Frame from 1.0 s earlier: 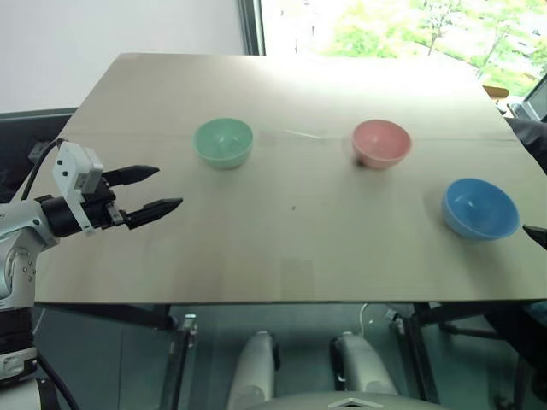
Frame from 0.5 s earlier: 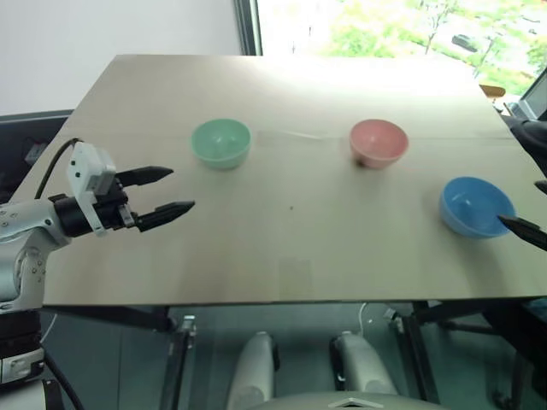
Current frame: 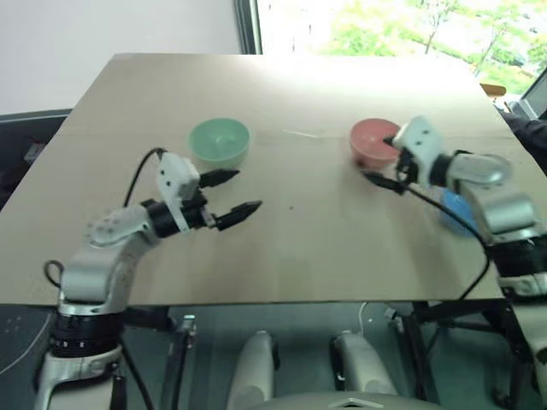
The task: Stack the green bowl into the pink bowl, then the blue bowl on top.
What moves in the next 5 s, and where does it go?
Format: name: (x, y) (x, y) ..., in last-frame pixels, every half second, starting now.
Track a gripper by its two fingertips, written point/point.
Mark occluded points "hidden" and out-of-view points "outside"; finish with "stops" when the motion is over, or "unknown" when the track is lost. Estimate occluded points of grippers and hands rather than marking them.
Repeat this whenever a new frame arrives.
pink bowl: (379, 143) (379, 143) (376, 138) (315, 166) (312, 175) stops
green bowl: (220, 143) (220, 143) (220, 143) (220, 143) (220, 143) (220, 143) (220, 143) (274, 125) (323, 178) (321, 174) (319, 173)
left gripper: (240, 172)/(262, 202) (245, 177)/(271, 208) (238, 175)/(264, 204) (230, 181)/(256, 208) (217, 163)/(248, 191) (214, 150)/(234, 176) (219, 154)/(222, 162) (277, 155)/(283, 163) (321, 174)/(315, 197) (307, 164)/(307, 199) (289, 160)/(297, 203)
right gripper: (383, 140)/(360, 171) (370, 149)/(359, 168) (360, 155)/(353, 161) (304, 186)/(300, 196) (304, 167)/(297, 207) (333, 120)/(310, 162) (343, 105)/(314, 147) (384, 140)/(355, 178) (410, 146)/(377, 181) (432, 179)/(408, 203) (453, 212)/(440, 224)

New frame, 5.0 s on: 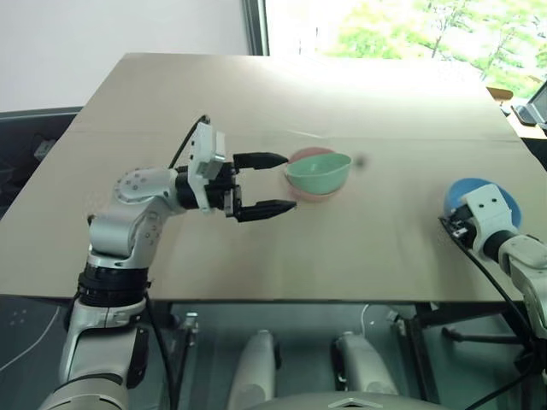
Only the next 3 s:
blue bowl: (479, 208) (472, 193) (337, 111) (312, 143) (309, 165) stops
left gripper: (289, 160)/(297, 203) (280, 160)/(290, 201) (262, 169)/(281, 203) (248, 173)/(271, 206) (242, 174)/(266, 206) (210, 181)/(236, 211) (187, 185)/(211, 220)
right gripper: (453, 212)/(440, 224) (441, 202)/(432, 206) (326, 134)/(312, 145) (305, 162)/(295, 174) (312, 159)/(298, 183) (372, 139)/(352, 176) (427, 167)/(407, 200)

